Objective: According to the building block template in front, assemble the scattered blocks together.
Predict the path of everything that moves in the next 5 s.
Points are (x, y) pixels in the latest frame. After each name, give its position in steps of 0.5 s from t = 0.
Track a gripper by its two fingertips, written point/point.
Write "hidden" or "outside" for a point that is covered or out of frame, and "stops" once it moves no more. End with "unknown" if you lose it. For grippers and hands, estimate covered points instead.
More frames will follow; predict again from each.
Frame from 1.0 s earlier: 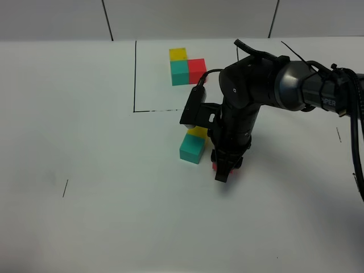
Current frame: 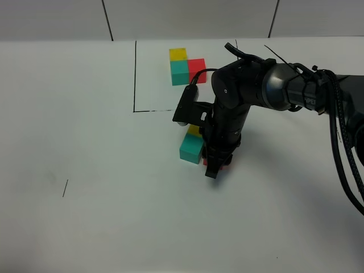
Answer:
black robot gripper: (212, 174)/(218, 150) (209, 173)/(216, 148) (209, 173)/(215, 148) (215, 174)/(217, 149) (223, 175)/(221, 150) (225, 172)/(223, 147) (226, 169)/(224, 144) (227, 167)/(225, 142) outside outside outside

